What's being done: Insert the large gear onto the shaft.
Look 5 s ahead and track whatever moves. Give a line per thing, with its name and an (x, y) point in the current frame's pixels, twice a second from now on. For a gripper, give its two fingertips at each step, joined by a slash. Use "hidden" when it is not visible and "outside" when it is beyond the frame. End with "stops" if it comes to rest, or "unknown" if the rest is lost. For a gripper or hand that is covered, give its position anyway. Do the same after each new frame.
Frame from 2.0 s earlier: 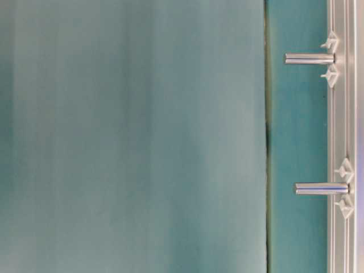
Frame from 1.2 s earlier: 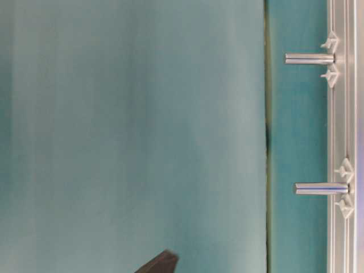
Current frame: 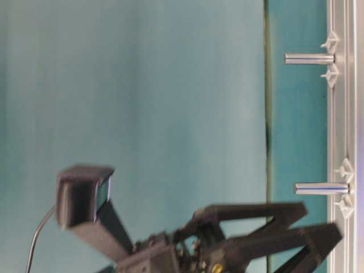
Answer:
large blue gear: hidden hidden hidden hidden hidden hidden hidden (363, 159) (361, 147) (285, 104) (283, 71)
robot's left gripper: (284, 197)/(319, 224) (363, 196)/outside outside outside outside outside outside outside (337, 130)/outside (239, 91)/(264, 97) (237, 58)/(263, 61)

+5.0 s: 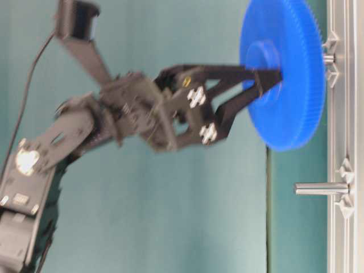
large blue gear: (283, 70) (294, 52) (292, 50) (290, 47) (289, 45) (289, 45) (288, 52) (286, 59) (286, 58) stops
robot's left gripper: (237, 56)/(263, 59) (250, 38)/(278, 37) (249, 39)/(276, 37) (249, 45)/(275, 46) (248, 46)/(274, 46) (252, 54)/(280, 55) (251, 63)/(276, 64) (252, 66)/(279, 65) (250, 57)/(278, 53) (252, 53)/(280, 44) (257, 63)/(284, 53)

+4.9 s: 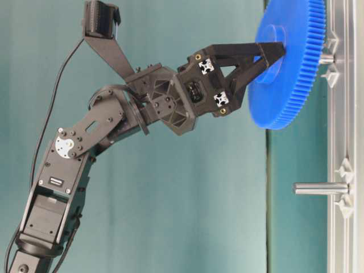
large blue gear: (287, 55) (287, 56) (287, 57) (286, 60) (287, 60) (287, 59) (293, 58) (308, 59) (323, 59) stops
robot's left gripper: (257, 63)/(285, 53) (256, 63)/(285, 53) (255, 67)/(282, 59) (259, 77)/(287, 74) (259, 59)/(289, 55) (248, 43)/(275, 34) (249, 44)/(275, 37) (228, 35)/(250, 26) (230, 52)/(253, 47) (193, 89)/(209, 88) (186, 142)/(198, 148)

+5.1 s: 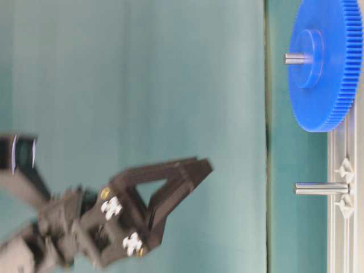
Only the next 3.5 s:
robot's left gripper: (180, 151)/(188, 155) (167, 211)/(168, 226) (174, 244)/(177, 267) (173, 253)/outside (178, 268)/outside (183, 272)/outside (170, 271)/outside outside

